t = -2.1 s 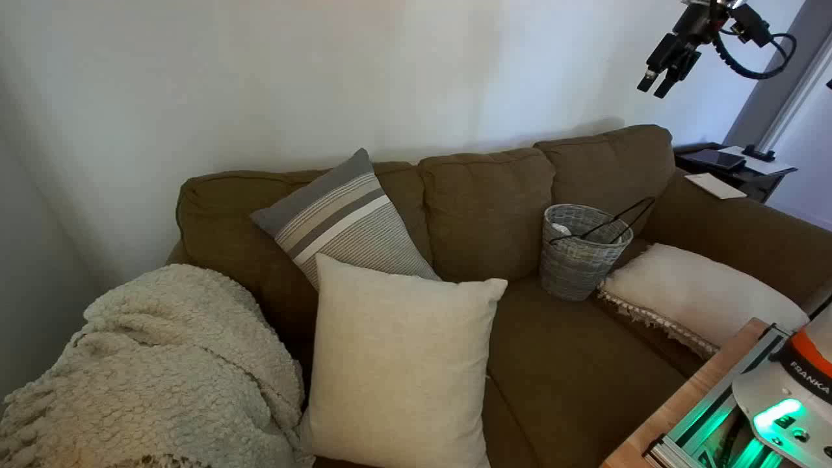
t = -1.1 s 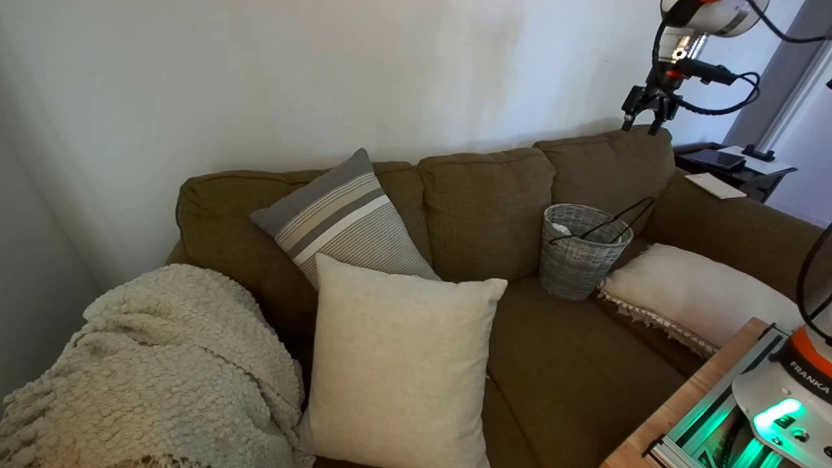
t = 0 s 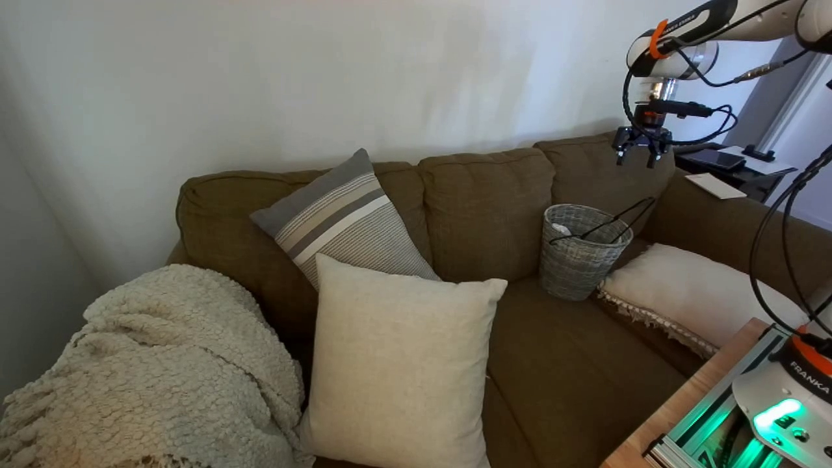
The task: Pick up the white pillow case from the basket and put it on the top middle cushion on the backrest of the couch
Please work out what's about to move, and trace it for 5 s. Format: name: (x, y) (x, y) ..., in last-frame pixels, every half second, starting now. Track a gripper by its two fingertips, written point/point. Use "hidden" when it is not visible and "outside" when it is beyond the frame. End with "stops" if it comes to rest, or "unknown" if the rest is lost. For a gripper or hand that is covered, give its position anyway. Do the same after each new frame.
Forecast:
black clothes hanger: (606, 226) (606, 226) (606, 226) (606, 226) (606, 226) (606, 226) (606, 226) (601, 236) (591, 241) stops
black robot gripper: (619, 165)/(650, 168) (619, 165)/(650, 168) (616, 166)/(646, 169) (604, 175)/(632, 177) (582, 198)/(605, 200) (575, 205)/(597, 206) (568, 213)/(590, 217) (554, 225)/(575, 232) (550, 227)/(571, 234) (555, 231)/(573, 238) (556, 227)/(564, 231)

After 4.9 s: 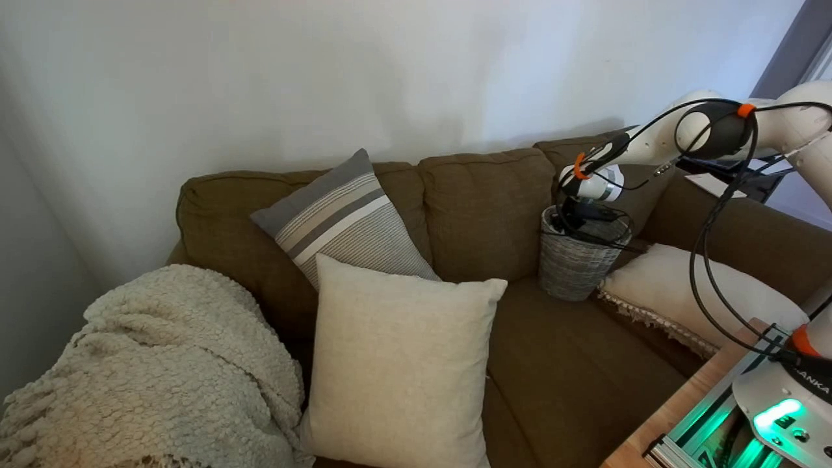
white pillow case: (563, 238) (563, 222) (555, 185) (547, 146) (544, 158) (538, 144) (531, 118) (516, 119) (499, 124) (488, 136) (478, 144)
black robot gripper: (556, 230)/(564, 234) (556, 211)/(562, 213) (552, 170)/(556, 173) (548, 128)/(550, 131) (542, 139)/(545, 143) (539, 123)/(541, 127) (537, 96)/(539, 101) (522, 97)/(523, 102) (504, 103)/(506, 108) (490, 114)/(493, 119) (471, 120)/(476, 126)

